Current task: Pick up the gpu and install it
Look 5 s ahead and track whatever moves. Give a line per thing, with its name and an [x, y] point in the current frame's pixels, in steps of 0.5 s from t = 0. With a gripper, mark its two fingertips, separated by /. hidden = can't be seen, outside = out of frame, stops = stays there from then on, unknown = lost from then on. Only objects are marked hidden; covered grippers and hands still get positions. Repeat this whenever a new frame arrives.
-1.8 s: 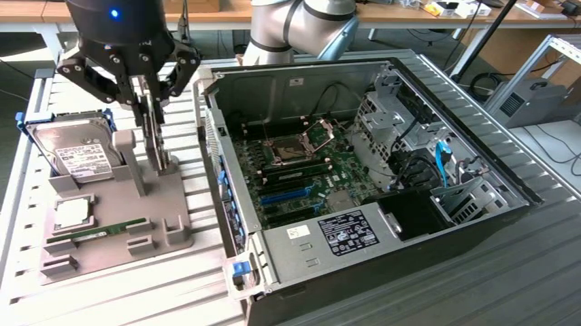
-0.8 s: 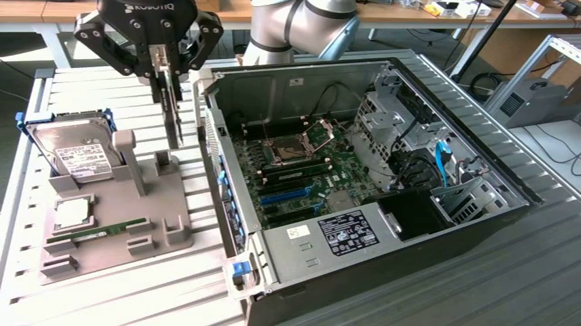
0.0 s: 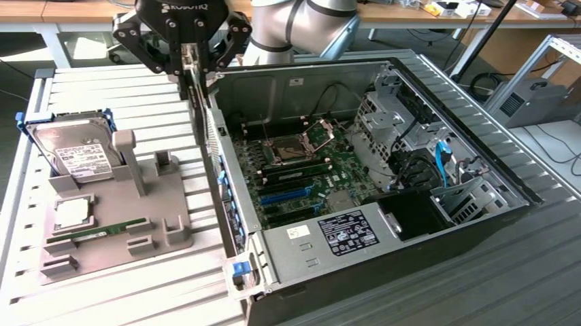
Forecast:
graphics card with black fan: [196, 97] [206, 95] [218, 94] [231, 93] [245, 91] [258, 90] [271, 89] [282, 88] [294, 86] [305, 85] [315, 84]
black two-finger gripper: [187, 100]/[204, 97] [198, 98]/[215, 96] [211, 96]/[227, 95] [224, 95]/[240, 93] [238, 94]/[254, 92] [251, 92]/[267, 90] [265, 91]/[280, 89] [277, 90]/[292, 88] [290, 89]/[304, 87] [301, 88]/[315, 86] [313, 87]/[326, 85]

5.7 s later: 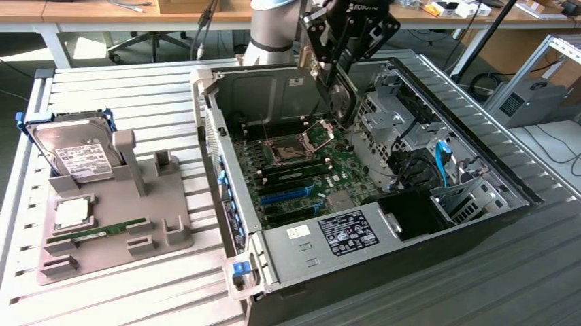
graphics card with black fan: [330, 82] [340, 80] [351, 78] [362, 76] [368, 75] [372, 74] [374, 75] [376, 76] stops
black two-finger gripper: [329, 86]/[341, 84] [338, 84]/[351, 82] [350, 82]/[363, 80] [361, 81]/[373, 79] [368, 81]/[380, 79] [372, 81]/[384, 78] [376, 82]/[387, 79] [378, 84]/[389, 81] stops

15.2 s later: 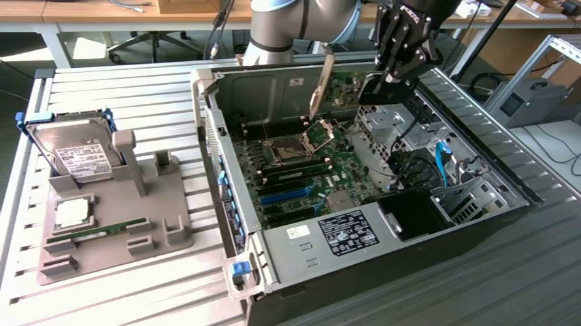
graphics card with black fan: [362, 89] [361, 90] [359, 91] [356, 91] [352, 92] [350, 94] [349, 98] [346, 103] [344, 107] [343, 110] [341, 114]
black two-finger gripper: [386, 91]/[384, 84] [385, 92]/[383, 86] [382, 93]/[380, 86] [379, 93]/[378, 87] [376, 94]/[374, 88] [373, 96]/[371, 90] [371, 100]/[369, 93] [367, 106]/[366, 99] [365, 109]/[364, 103] [364, 112]/[362, 106] [362, 116]/[360, 109]

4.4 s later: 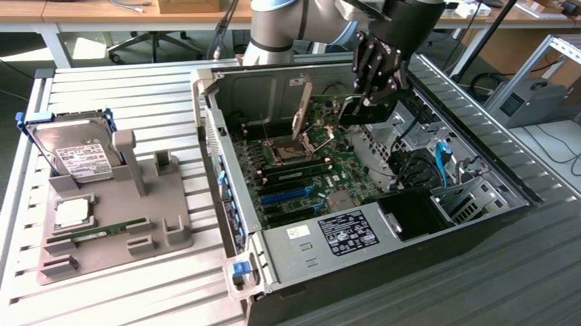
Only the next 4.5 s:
graphics card with black fan: [343, 110] [342, 113] [340, 117] [339, 121] [338, 122] [337, 124] [337, 126] stops
black two-finger gripper: [364, 111]/[362, 105] [362, 115]/[360, 109] [360, 119]/[359, 112] [359, 122]/[357, 116] [358, 123]/[356, 116] [357, 125]/[355, 118] [357, 127]/[355, 121] stops

